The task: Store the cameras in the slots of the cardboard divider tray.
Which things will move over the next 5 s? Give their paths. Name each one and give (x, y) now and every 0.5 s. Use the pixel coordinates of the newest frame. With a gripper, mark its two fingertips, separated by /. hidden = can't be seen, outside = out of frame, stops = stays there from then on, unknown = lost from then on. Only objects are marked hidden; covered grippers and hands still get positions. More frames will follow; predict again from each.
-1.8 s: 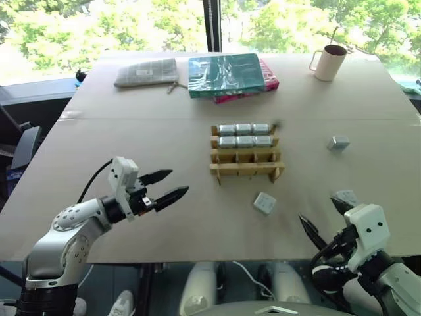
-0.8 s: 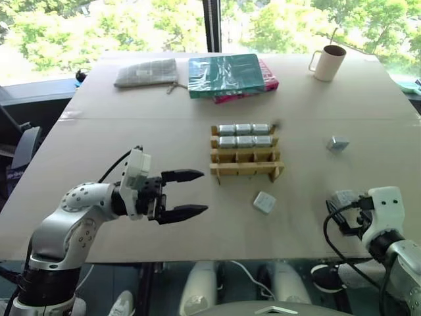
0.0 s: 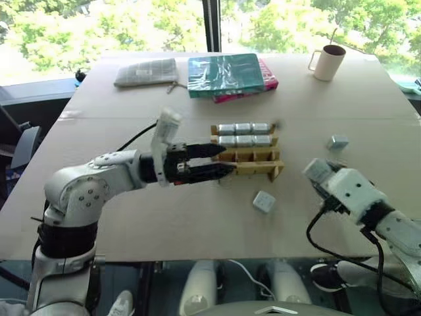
small silver camera: (318, 171) (272, 151) (258, 146) (236, 143) (231, 147) (231, 152) (232, 154) (233, 153) (232, 153) stops
left gripper: (226, 149)/(237, 167) (264, 146)/(268, 151) (266, 143)/(270, 145) (241, 141)/(245, 146) (237, 137)/(239, 150) (240, 133)/(240, 154) (216, 141)/(220, 163) (202, 162)/(206, 191) (204, 170)/(208, 202) (209, 169)/(214, 201) (210, 168)/(216, 199)
right gripper: (309, 178)/(326, 161) (266, 163)/(275, 138) (250, 159)/(265, 128) (285, 171)/(306, 138) (295, 177)/(316, 143) (295, 182)/(316, 146) (274, 209)/(289, 176) (264, 217)/(278, 187) (303, 178)/(326, 157) (332, 146)/(356, 136) (334, 148)/(352, 137)

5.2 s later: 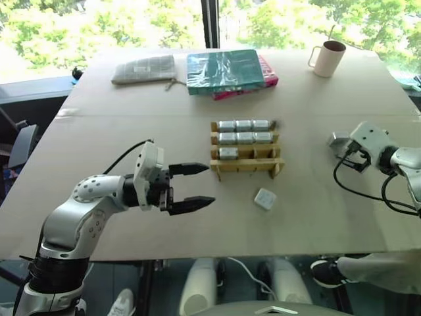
small silver camera: (339, 140) (335, 138) (332, 136) (316, 138) (278, 145) (247, 151) stops
small silver camera: (265, 199) (264, 199) (263, 199) (263, 199) (263, 199) (264, 199) (265, 199) (266, 199) (265, 196) (259, 178) (249, 162)
left gripper: (209, 168)/(216, 199) (209, 167)/(217, 199) (210, 166)/(218, 200) (207, 167)/(216, 200) (199, 170)/(210, 201) (192, 174)/(205, 204) (197, 174)/(209, 204) (201, 173)/(213, 205) (207, 170)/(216, 200) (219, 165)/(231, 183) (237, 163)/(246, 168)
right gripper: (335, 153)/(350, 139) (331, 148)/(345, 136) (327, 142)/(340, 133) (311, 143)/(322, 134) (273, 151)/(283, 140) (243, 157)/(252, 145) (253, 177)/(260, 155) (263, 197)/(267, 166) (260, 213)/(270, 182) (253, 191)/(261, 163) (242, 175)/(248, 150)

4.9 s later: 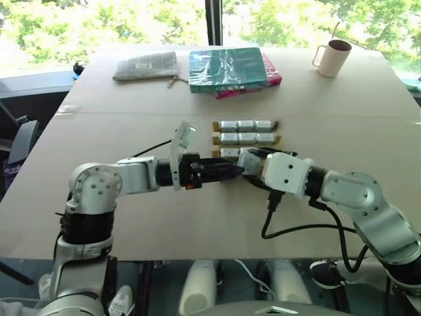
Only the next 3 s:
small silver camera: (249, 163) (247, 161) (259, 144) (274, 145) (273, 146) (273, 146) (271, 150)
left gripper: (235, 164)/(245, 170) (247, 157)/(251, 159) (256, 136)/(262, 146) (274, 138)/(276, 148) (274, 139)/(275, 150) (274, 138)/(276, 150) (272, 142)/(274, 154)
right gripper: (243, 175)/(249, 150) (239, 172)/(245, 147) (293, 186)/(313, 153) (315, 184)/(342, 152) (318, 184)/(348, 154) stops

